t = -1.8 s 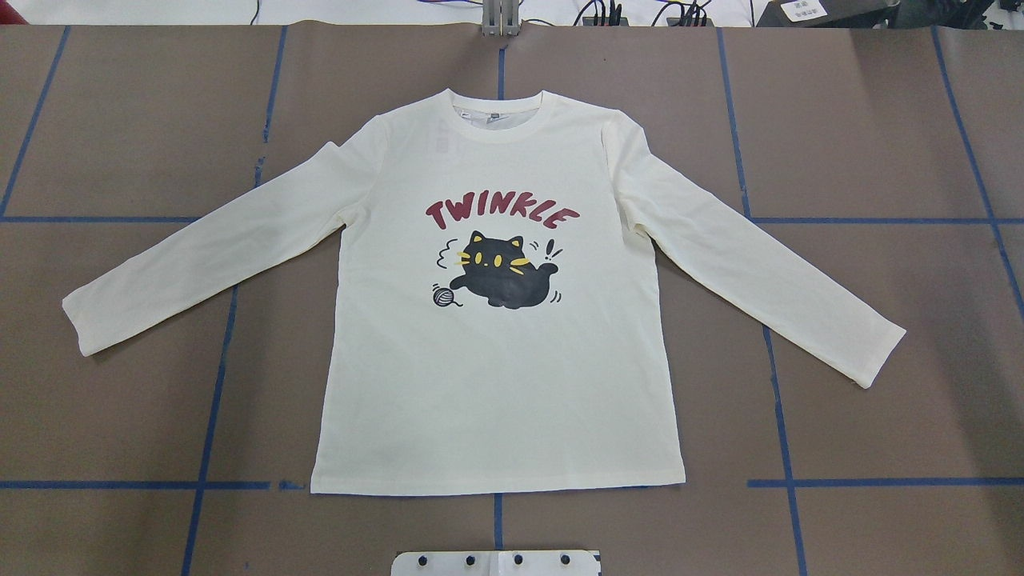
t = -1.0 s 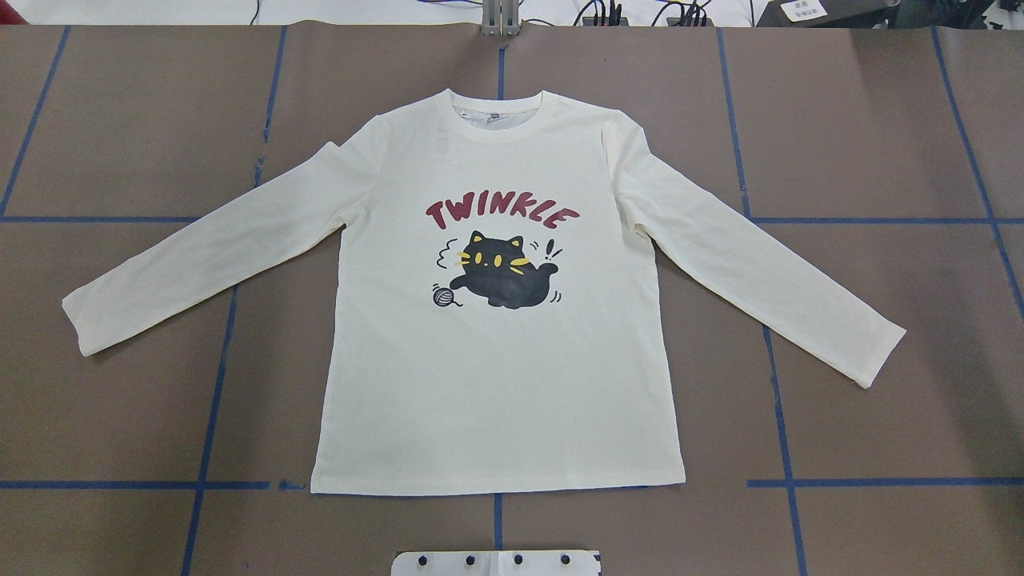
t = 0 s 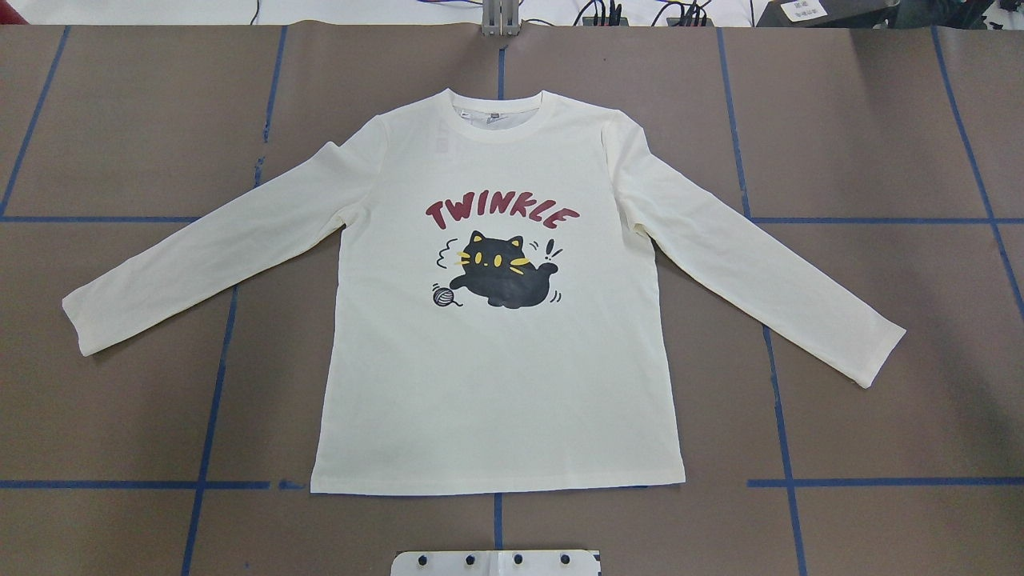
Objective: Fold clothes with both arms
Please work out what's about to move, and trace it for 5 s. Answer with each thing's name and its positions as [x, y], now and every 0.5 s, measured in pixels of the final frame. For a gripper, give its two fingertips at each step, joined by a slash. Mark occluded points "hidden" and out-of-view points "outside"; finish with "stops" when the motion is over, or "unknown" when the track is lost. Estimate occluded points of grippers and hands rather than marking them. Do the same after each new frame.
robot's right gripper: outside [991, 233]/outside [894, 284]/[936, 281] [885, 308]/[918, 305] [892, 329]/[918, 326] [887, 334]/[912, 331] [885, 333]/[907, 330] [892, 330]/[892, 330] [873, 309]/[873, 309] [787, 235]/[787, 235] [656, 124]/[657, 123]

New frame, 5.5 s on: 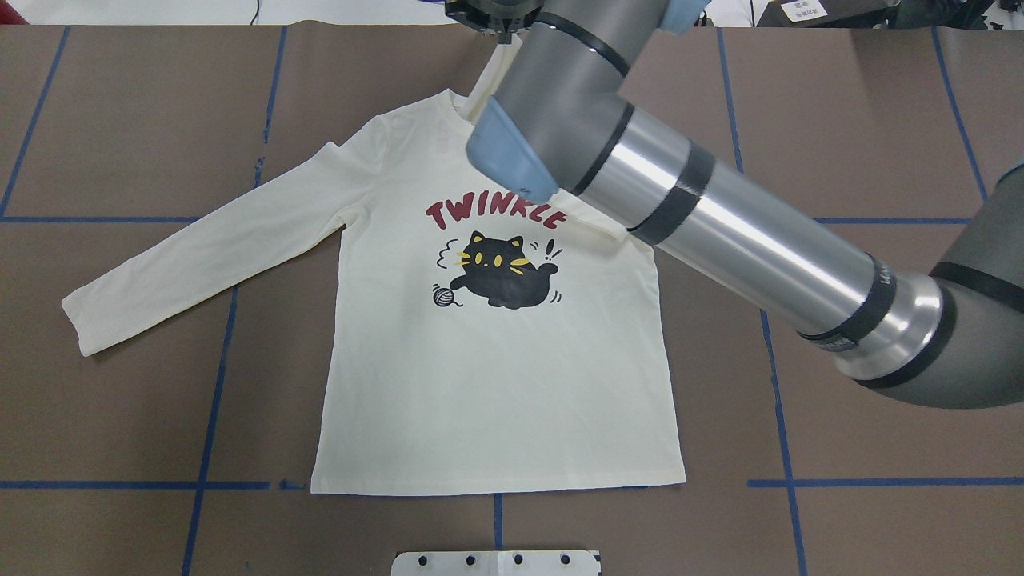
robot's left gripper: outside outside outside outside outside outside outside outside/[17, 322] [24, 327]/[68, 357] [57, 329]/[96, 356] [74, 328]/[105, 350]
robot's right gripper: [500, 40]/[501, 40] [384, 123]/[385, 123] [332, 143]/[333, 143] [326, 133]/[349, 134] [319, 74]/[389, 79] [471, 15]/[544, 9] [676, 16]/outside [848, 66]/[906, 42] [888, 97]/[945, 71] [893, 101]/[950, 76] [899, 105]/[957, 79]

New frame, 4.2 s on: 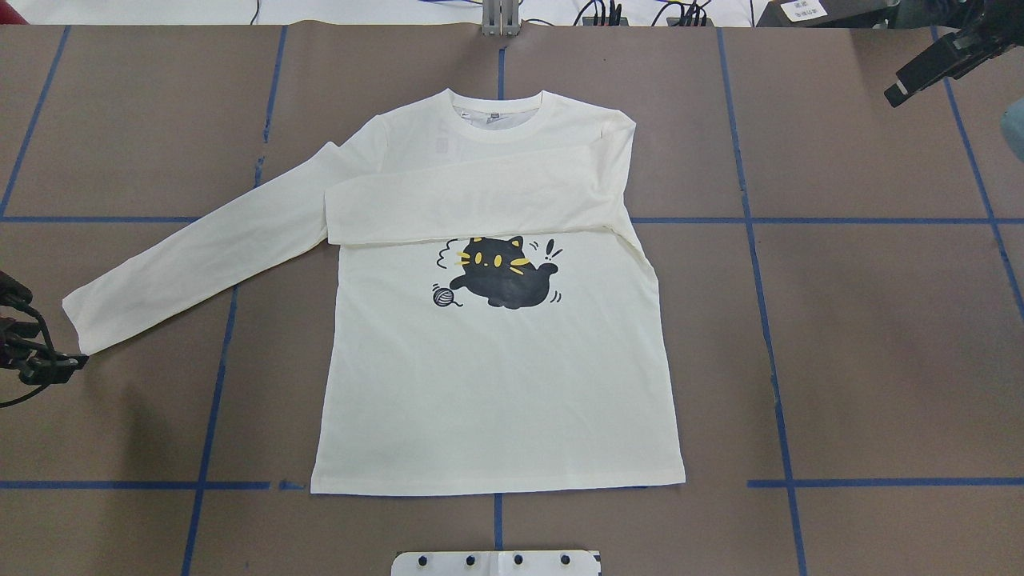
white long-sleeve cat shirt: [461, 296] [462, 296] [462, 296] [467, 294] [477, 293] [487, 293] [493, 294] stops
robot's left gripper: [41, 332]/[84, 361] [66, 327]/[104, 354] [88, 334]/[99, 342] [109, 299]/[110, 299] [196, 180]/[197, 181] [329, 84]/[330, 85] [510, 95]/[512, 95] [552, 155]/[553, 155] [584, 167]/[585, 167] [599, 152]/[628, 153] [492, 134]/[556, 146]
robot's right gripper: [891, 100]/[948, 74] [895, 102]/[952, 76] [902, 108]/[960, 82] [909, 119]/[967, 93] [918, 127]/[975, 102] [926, 124]/[984, 100] [931, 121]/[990, 98] [933, 122]/[993, 99] [933, 122]/[993, 100] [930, 119]/[989, 96] [851, 118]/[907, 92]

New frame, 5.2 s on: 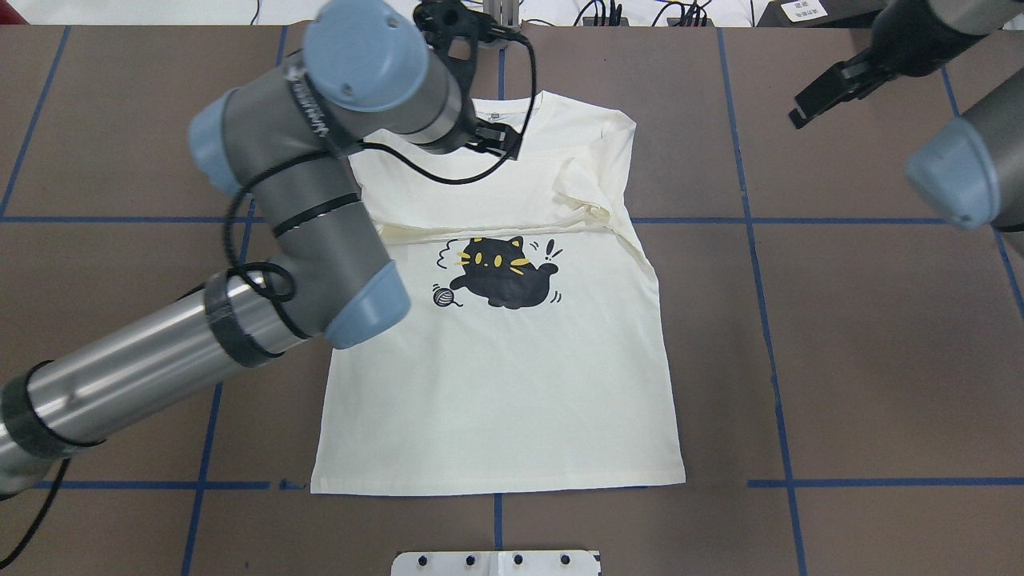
robot's left gripper: [442, 132]/[505, 149] [318, 130]/[377, 160] [247, 166]/[309, 192] [247, 252]/[306, 259] [292, 374]/[335, 365] [304, 444]/[341, 437] [309, 488]/[340, 480] [309, 493]/[338, 486] [313, 493]/[336, 487] [308, 493]/[332, 487] [316, 492]/[326, 490]
robot's right gripper: [796, 122]/[853, 95] [636, 141]/[697, 117] [570, 214]/[637, 205] [572, 334]/[641, 339] [593, 380]/[653, 396] stops

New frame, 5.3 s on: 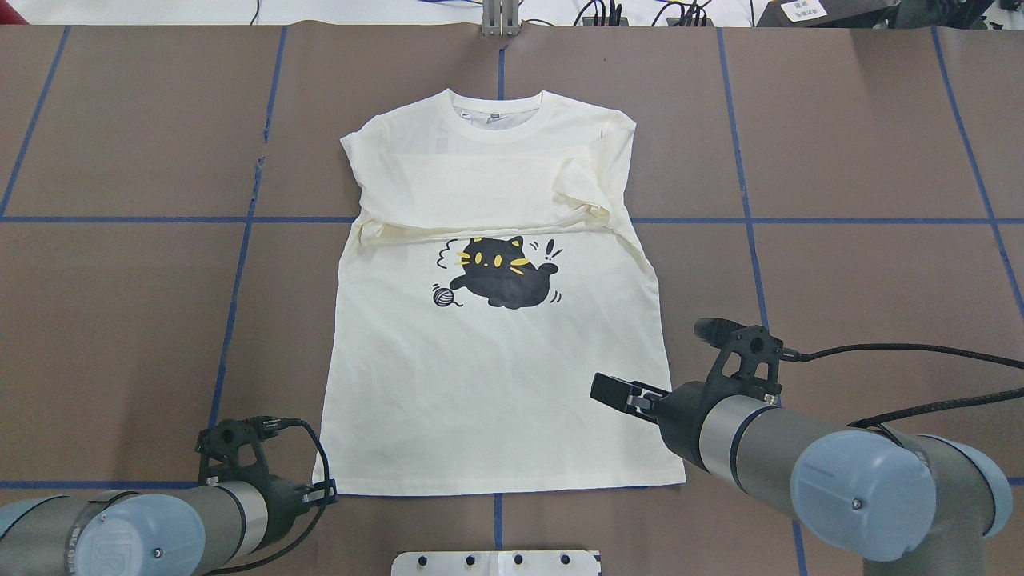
white long-sleeve cat shirt: [498, 299] [498, 299] [499, 299] [499, 299] [499, 299] [499, 299] [499, 299] [501, 299] [495, 348] [482, 369] [482, 324]
robot's left gripper: [317, 492]/[324, 490] [325, 489]/[326, 488] [353, 481]/[354, 481] [356, 480]/[357, 480] [357, 480]/[358, 480] [357, 480]/[357, 480] [357, 480]/[358, 480] [358, 480]/[359, 480] [311, 514]/[312, 513] [247, 510]/[248, 509] [280, 373]/[281, 373]
robot's right gripper: [596, 382]/[656, 399] [601, 397]/[659, 416] [640, 437]/[685, 456] [654, 464]/[699, 481] [658, 469]/[698, 484] [662, 464]/[694, 476] [674, 465]/[682, 468] [676, 464]/[677, 464] [697, 473]/[698, 473] [719, 458]/[721, 458] [670, 332]/[671, 332]

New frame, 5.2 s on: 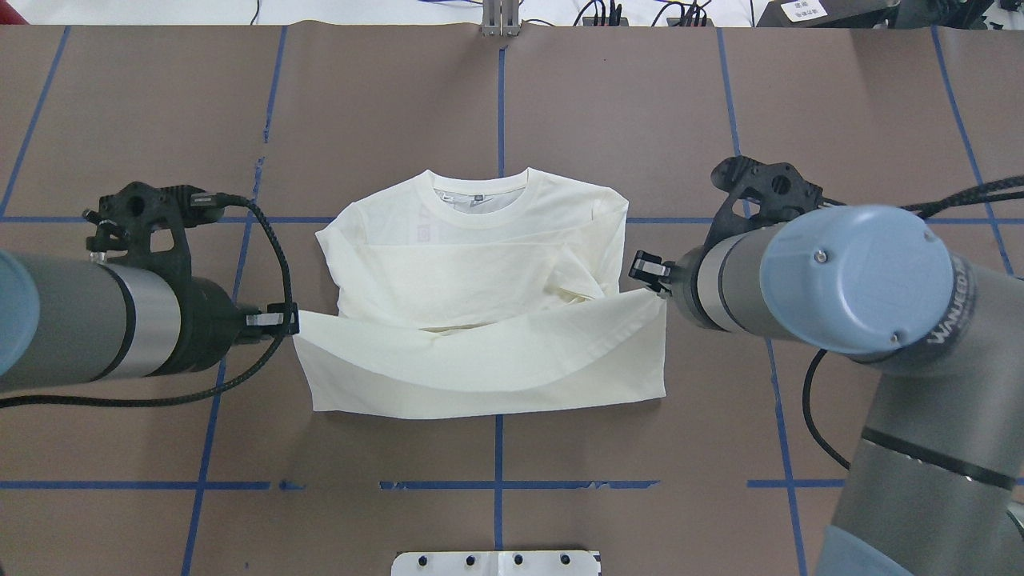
white long-sleeve cat shirt: [483, 299] [476, 280] stops
robot's left gripper: [281, 321]/[282, 321] [270, 221]/[271, 221] [306, 192]/[307, 192] [313, 195]/[314, 195] [315, 196]/[319, 196] [290, 204]/[346, 209] [278, 290]/[338, 290] [296, 348]/[344, 343] [305, 361]/[347, 357] [315, 374]/[350, 371] [324, 376]/[349, 373]
robot's right gripper: [664, 285]/[666, 286] [657, 208]/[658, 208] [631, 184]/[632, 185] [620, 185]/[621, 185] [620, 186]/[625, 188] [607, 175]/[658, 185] [608, 178]/[667, 187] stops

